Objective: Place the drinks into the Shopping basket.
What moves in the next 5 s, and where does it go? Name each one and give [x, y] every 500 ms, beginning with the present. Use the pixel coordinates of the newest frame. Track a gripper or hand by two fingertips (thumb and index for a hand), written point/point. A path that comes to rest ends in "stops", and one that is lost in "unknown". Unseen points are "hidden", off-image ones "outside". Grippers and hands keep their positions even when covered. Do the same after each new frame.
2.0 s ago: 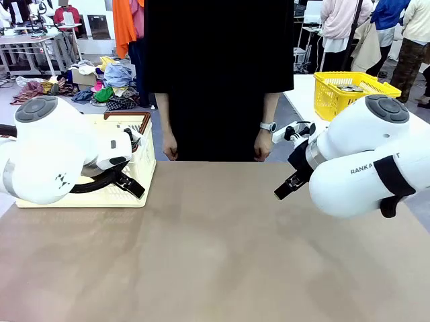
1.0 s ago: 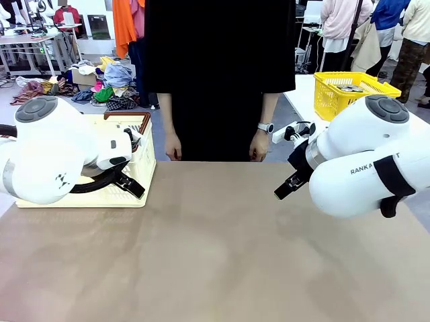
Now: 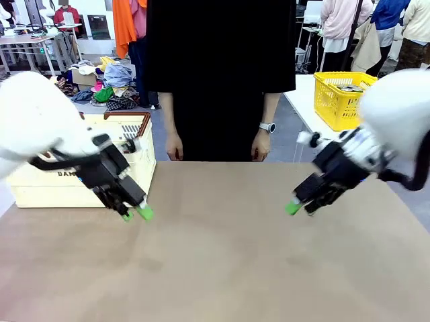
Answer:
green drink can: [342, 101] [342, 101] [342, 101] [342, 101] [345, 87] [343, 53] [266, 169] [248, 196] stops
hand on the left: [181, 159]/[176, 162] [191, 159]/[187, 162] [202, 158]/[197, 161] [226, 158]/[221, 161] [227, 158]/[223, 160] [207, 157]/[203, 160] [178, 146]/[174, 149] [174, 144]/[171, 147] [175, 148]/[172, 151] [183, 149]/[180, 153] [189, 154]/[186, 157]
hand on the right: [253, 158]/[257, 162] [280, 127]/[285, 128] [307, 96]/[313, 95] [337, 70]/[346, 69] [342, 75]/[350, 72] [336, 50]/[343, 40] [253, 165]/[253, 175] [238, 188]/[241, 207] [245, 186]/[251, 201] [264, 164]/[270, 171] [271, 158]/[276, 161]
robot's left gripper: [150, 222]/[133, 220] [33, 117]/[37, 144] outside outside stops
robot's right gripper: [306, 213]/[286, 213] [397, 168]/[399, 135] outside outside outside outside outside outside outside outside outside

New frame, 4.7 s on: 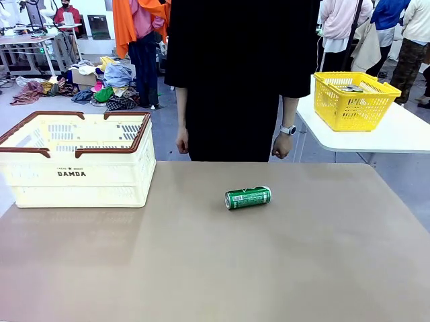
blue Pocari Sweat can: [349, 101] [349, 101] [349, 101] [349, 101] [349, 101] [349, 101] [349, 101] [349, 101] [349, 86] [348, 68] [312, 78]
hand on the left: [186, 150]/[183, 153] [190, 157]/[188, 160] [185, 154]/[183, 157] [181, 151]/[177, 154] [178, 150]/[175, 153] [179, 152]/[175, 155] [182, 153]/[179, 156] [187, 154]/[184, 157] [192, 156]/[188, 159] [197, 158]/[193, 161] [193, 156]/[189, 159]
hand on the right: [273, 154]/[279, 158] [269, 160]/[274, 163] [261, 156]/[265, 159] [253, 152]/[256, 155] [250, 149]/[254, 153] [253, 150]/[257, 153] [262, 141]/[266, 144] [277, 125]/[282, 128] [301, 98]/[310, 97] [328, 69]/[340, 63] [311, 69]/[323, 65]
robot's left gripper: outside outside outside [2, 38]/[21, 80] [2, 37]/[20, 79] [149, 91]/[137, 118] [236, 147]/[206, 154] [237, 174]/[204, 176] [244, 170]/[213, 169] [266, 183]/[251, 166] [248, 191]/[247, 173]

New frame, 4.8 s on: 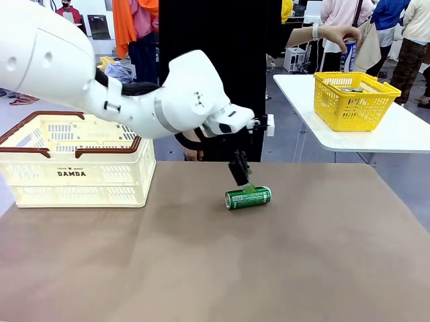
blue Pocari Sweat can: [348, 56] [257, 110] [193, 164] [173, 211] [163, 223] stops
hand on the left: [200, 159]/[196, 162] [183, 153]/[179, 155] [171, 146]/[168, 149] [169, 139]/[166, 142] [170, 137]/[167, 140] [175, 147]/[171, 150] [189, 150]/[185, 153] [189, 158]/[187, 161] [189, 151]/[186, 154] [184, 151]/[180, 154] [182, 153]/[178, 156]
hand on the right: [345, 51]/[359, 42] [260, 97]/[270, 100] [198, 145]/[205, 154] [175, 188]/[186, 197] [177, 192]/[194, 205] [219, 148]/[224, 152] [271, 158]/[275, 162] [267, 160]/[272, 163] [264, 157]/[268, 160] [259, 150]/[264, 154] [254, 149]/[258, 153]
robot's left gripper: [254, 192]/[252, 174] [244, 189]/[242, 172] [156, 143]/[164, 133] [12, 110]/[20, 100] outside/[1, 114] [10, 132]/[12, 118] [103, 112]/[96, 98] [227, 143]/[220, 127] [261, 177]/[257, 161] [261, 187]/[257, 172] [256, 201]/[251, 186]

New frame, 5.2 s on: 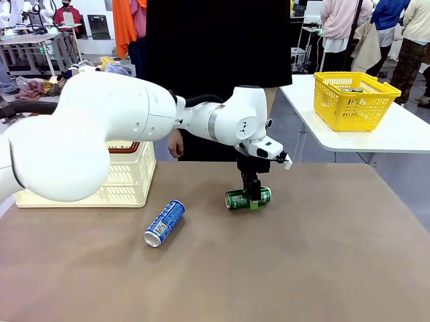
green drink can: [248, 198] [248, 197] [247, 194] [214, 144] [144, 115] [73, 101] [89, 96] [95, 114] [91, 140] [90, 151] [93, 158]
hand on the right: [251, 149]/[255, 153] [258, 152]/[262, 156] [257, 155]/[261, 159] [257, 159]/[262, 162] stops
robot's left gripper: [254, 208]/[249, 193] [251, 210]/[247, 198] [248, 209]/[246, 203] [220, 167]/[221, 162] [144, 105]/[146, 101] [84, 120]/[84, 115] [97, 116]/[98, 111] [103, 130]/[106, 124] [96, 158]/[98, 153] [95, 167]/[98, 162] [96, 167]/[100, 160]

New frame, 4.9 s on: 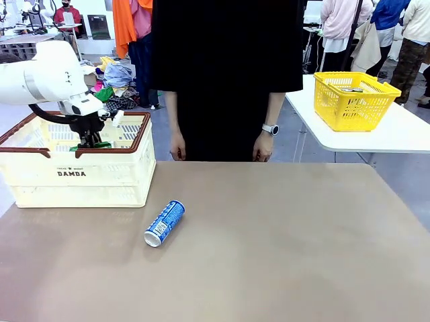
green drink can: [91, 152] [99, 181] [96, 191] stops
blue Pocari Sweat can: [345, 105] [345, 105] [345, 105] [345, 105] [345, 105] [345, 105] [345, 105] [345, 105] [345, 105] [345, 105] [340, 79]
hand on the left: [183, 159]/[179, 162] [183, 158]/[179, 162] [183, 159]/[179, 162] [184, 159]/[180, 162] [186, 158]/[181, 162] [187, 157]/[183, 160] [186, 156]/[182, 160] [193, 158]/[189, 162] [232, 158]/[227, 162] [230, 158]/[226, 162] [210, 159]/[206, 162]
hand on the right: [254, 160]/[259, 162] [253, 160]/[257, 162] [252, 159]/[257, 162] [252, 158]/[257, 162] [257, 156]/[261, 159] [257, 156]/[261, 159] [258, 157]/[262, 160] [264, 150]/[267, 154] [310, 87]/[318, 85] [343, 90]/[350, 87] [339, 74]/[348, 63]
robot's left gripper: [97, 167]/[100, 161] [94, 165]/[100, 153] [90, 157]/[96, 144] [52, 103]/[56, 101] outside outside outside outside outside outside [116, 131]/[97, 149]

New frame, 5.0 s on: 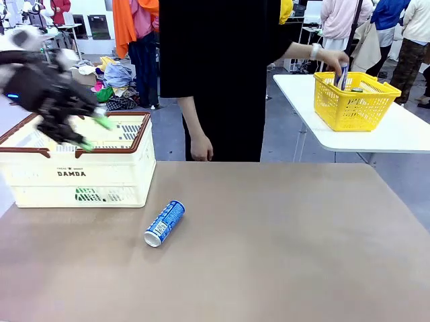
blue Pocari Sweat can: [340, 79] [313, 107] [245, 203] [236, 238] stops
hand on the left: [210, 159]/[206, 162] [187, 155]/[183, 158] [171, 140]/[169, 142] [174, 141]/[171, 143] [178, 150]/[175, 152] [188, 152]/[185, 155] [190, 157]/[186, 160] [192, 157]/[189, 161] [188, 154]/[185, 158] [182, 151]/[178, 154] [179, 149]/[175, 152]
hand on the right: [339, 74]/[348, 63] [303, 94]/[326, 95] [237, 183]/[259, 202] [233, 205]/[253, 222] [256, 157]/[263, 161] [270, 157]/[274, 158] [268, 161]/[273, 163] [261, 160]/[267, 163] [255, 158]/[261, 161] [249, 155]/[254, 158] [245, 153]/[250, 156]
robot's left gripper: [116, 131]/[97, 149] [166, 171]/[141, 179] [161, 183]/[136, 184] [25, 146]/[9, 158] outside [16, 145]/outside [145, 175]/[116, 178] [188, 199]/[161, 190] [186, 216]/[163, 205] [181, 229]/[158, 218] [180, 234]/[158, 223]

